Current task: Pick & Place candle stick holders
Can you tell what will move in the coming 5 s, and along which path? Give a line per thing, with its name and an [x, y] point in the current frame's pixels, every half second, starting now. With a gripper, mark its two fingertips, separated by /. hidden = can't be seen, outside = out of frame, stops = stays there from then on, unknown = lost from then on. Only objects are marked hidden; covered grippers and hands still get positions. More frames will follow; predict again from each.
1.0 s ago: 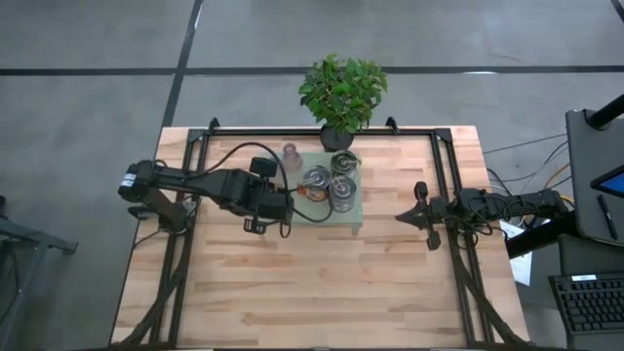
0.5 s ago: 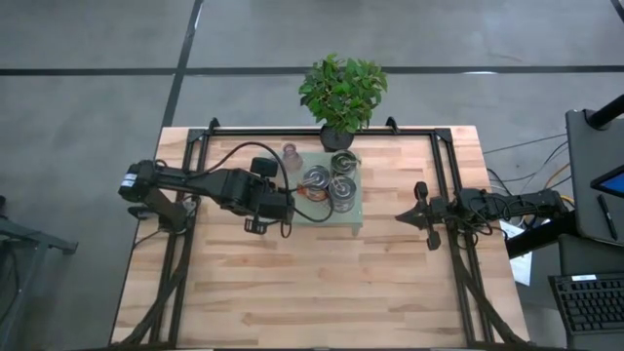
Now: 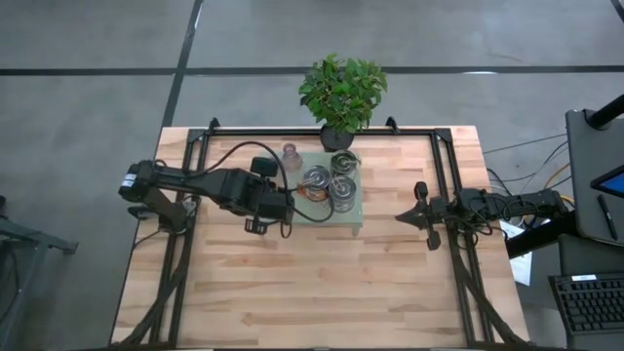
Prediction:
robot's left gripper: [274, 191]/[274, 195] [274, 191]/[274, 197] [277, 183]/[277, 192] [259, 209]/[259, 210] [257, 244]/[257, 244] [242, 232]/[242, 232] stops

